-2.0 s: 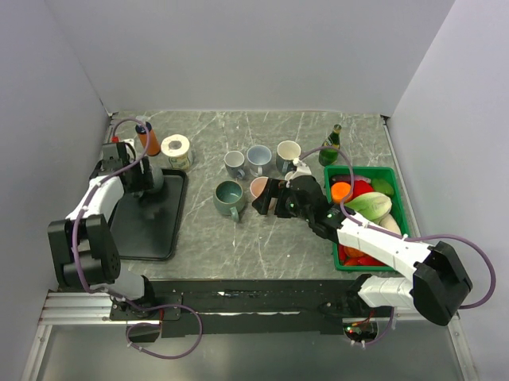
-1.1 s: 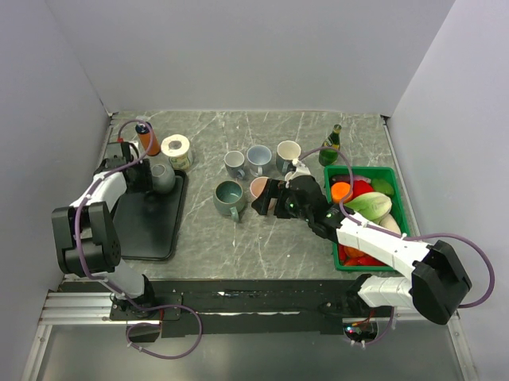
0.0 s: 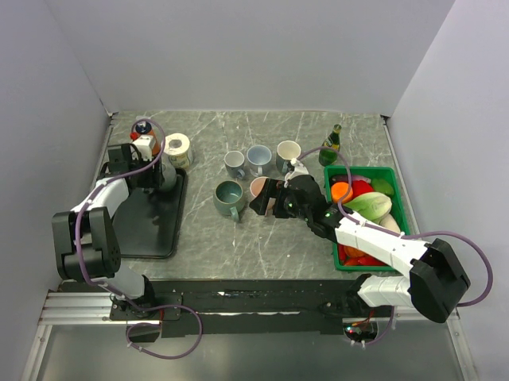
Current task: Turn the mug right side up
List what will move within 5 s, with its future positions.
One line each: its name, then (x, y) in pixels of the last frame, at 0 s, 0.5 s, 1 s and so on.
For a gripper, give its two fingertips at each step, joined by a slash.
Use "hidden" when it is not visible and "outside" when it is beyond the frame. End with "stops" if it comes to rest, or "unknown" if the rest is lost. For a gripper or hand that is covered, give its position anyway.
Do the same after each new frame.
grey-green glazed mug: (165, 177) (165, 177) (166, 178) (165, 179) (162, 180) (159, 164) (185, 152) (187, 150) (190, 154) stops
robot's left gripper: (147, 178)/(163, 180) (151, 179)/(164, 180) (152, 188)/(168, 190) (158, 192)/(162, 192) (155, 193)/(159, 193) (156, 183)/(159, 182) (185, 173)/(186, 173) (189, 174)/(190, 175) (191, 177)/(191, 179) stops
robot's right gripper: (251, 204)/(272, 206) (250, 204)/(271, 206) (249, 204)/(270, 206) (250, 203)/(271, 205) (252, 205)/(273, 207) (247, 207)/(267, 208) (220, 207)/(230, 199) (200, 192)/(206, 181) (192, 183)/(195, 174) (191, 181)/(191, 180) (192, 183)/(192, 181)

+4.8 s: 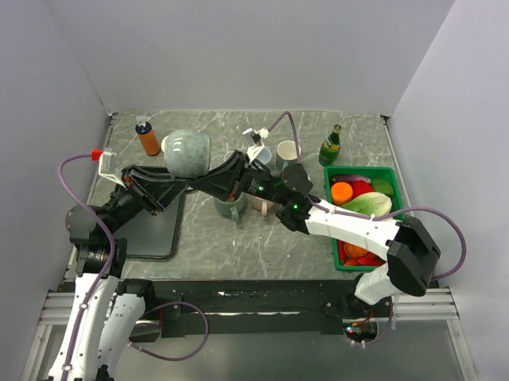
grey-green glazed mug: (188, 155) (191, 160) (192, 165) (192, 167) (198, 184) (200, 202) (196, 207) (197, 204) (199, 200) stops
robot's left gripper: (190, 178)/(191, 179) (191, 181)/(192, 183) (190, 186)/(193, 190) (186, 185)/(193, 196) (124, 164)/(155, 189) (123, 160)/(153, 169) (124, 161)/(154, 168) (122, 161)/(152, 167) (126, 161)/(155, 165) (128, 162)/(157, 164) (135, 165)/(163, 165)
robot's right gripper: (190, 182)/(191, 181) (194, 186)/(194, 183) (196, 192)/(196, 189) (199, 192)/(200, 189) (208, 203)/(210, 201) (208, 216)/(211, 215) (205, 220)/(208, 218) (202, 217)/(206, 215) (205, 214)/(209, 213) (195, 211)/(210, 207) (195, 205)/(221, 198)

